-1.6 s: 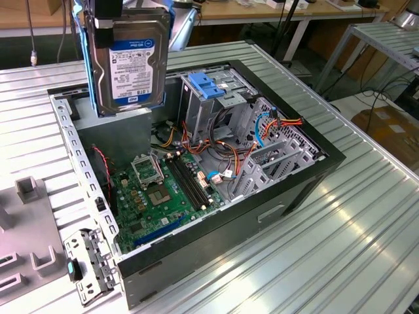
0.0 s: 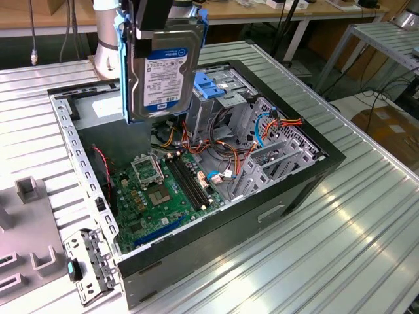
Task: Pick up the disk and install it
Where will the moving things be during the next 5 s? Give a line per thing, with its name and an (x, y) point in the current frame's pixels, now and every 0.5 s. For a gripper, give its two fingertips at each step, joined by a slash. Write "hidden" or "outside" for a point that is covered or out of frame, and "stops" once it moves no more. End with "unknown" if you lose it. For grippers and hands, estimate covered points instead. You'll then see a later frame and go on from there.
hard disk in blue caddy: (162, 69) (172, 75) (181, 82) (192, 87) (204, 86) (215, 87) (225, 92) (236, 96) (244, 99) (252, 102) (261, 105)
gripper: (136, 44)/(144, 56) (143, 47)/(151, 59) (153, 57)/(162, 69) (164, 63)/(174, 75) (179, 63)/(188, 75) (192, 61)/(202, 74) (206, 62)/(216, 74) (213, 70)/(224, 82) (229, 81)/(241, 94) (240, 82)/(252, 95) (250, 83)/(263, 95)

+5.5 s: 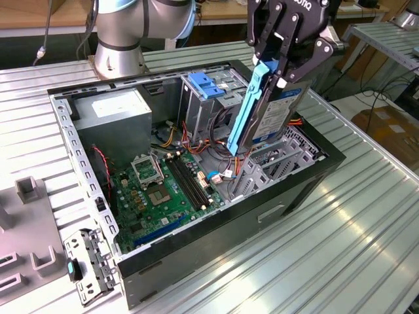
hard disk in blue caddy: (269, 107) (277, 108) (283, 110) (287, 113) (288, 114) (288, 117) (288, 118) (287, 119) stops
gripper: (259, 85)/(272, 97) (271, 86)/(283, 98) (277, 87)/(290, 99) (281, 90)/(293, 102) (283, 91)/(295, 103) (283, 94)/(295, 105) (283, 96)/(295, 108) (283, 98)/(294, 110) (283, 101)/(295, 112) stops

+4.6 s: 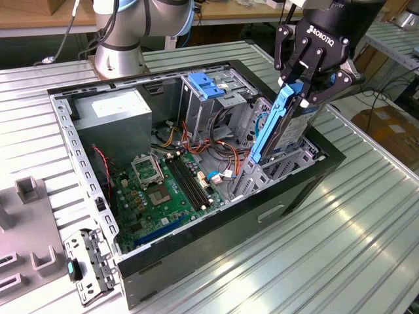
hard disk in blue caddy: (287, 122) (287, 122) (287, 122) (287, 123) (285, 127) (266, 167) stops
gripper: (283, 102)/(295, 114) (283, 102)/(294, 114) (283, 102)/(295, 114) (283, 102)/(295, 114) (283, 102)/(295, 114) (281, 102)/(296, 116) (277, 106)/(294, 123) (276, 116)/(289, 129) (278, 126)/(282, 131) (280, 133)/(280, 133) (283, 135)/(284, 135)

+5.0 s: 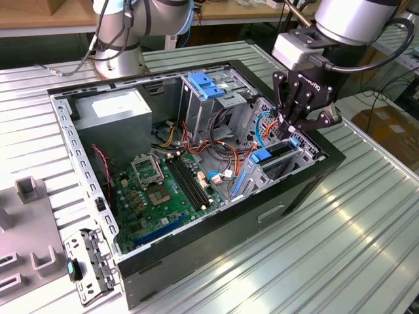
gripper: (283, 135)/(284, 135) (284, 136)/(284, 136) (284, 136)/(284, 136) (284, 136)/(284, 136) (284, 136)/(285, 136) (289, 134)/(289, 134) (290, 133)/(290, 133) (293, 129)/(293, 129) (300, 119)/(300, 119) (302, 113)/(302, 113) (301, 112)/(301, 112)

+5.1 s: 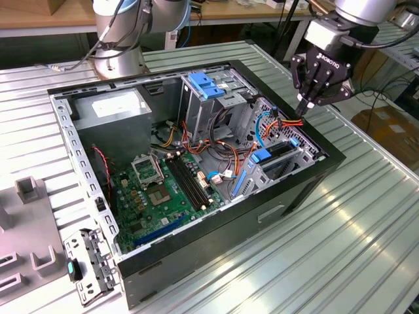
gripper: (301, 112)/(301, 112) (300, 113)/(301, 113) (301, 113)/(302, 113) (301, 112)/(303, 113) (298, 111)/(307, 115) (297, 112)/(308, 115) (300, 115)/(310, 118) (300, 117)/(310, 120) (301, 120)/(308, 121) stops

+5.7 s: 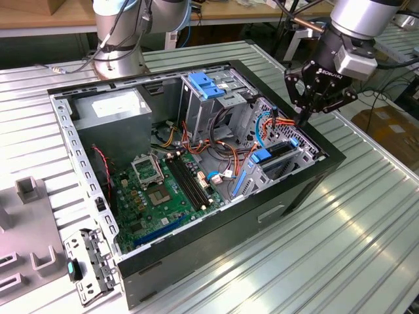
power connector with red and yellow wires: (294, 122) (294, 122) (293, 123) (290, 124) (288, 124) (286, 125) (284, 127) (282, 128) (281, 129) (280, 130) (278, 131)
gripper: (298, 120)/(301, 121) (298, 120)/(301, 122) (298, 121)/(301, 122) (294, 122)/(297, 123) (293, 123)/(296, 124) (290, 124)/(293, 126) (289, 125)/(292, 127) (288, 126)/(291, 128) (286, 128)/(288, 130) (285, 129)/(287, 131) (283, 131)/(285, 133)

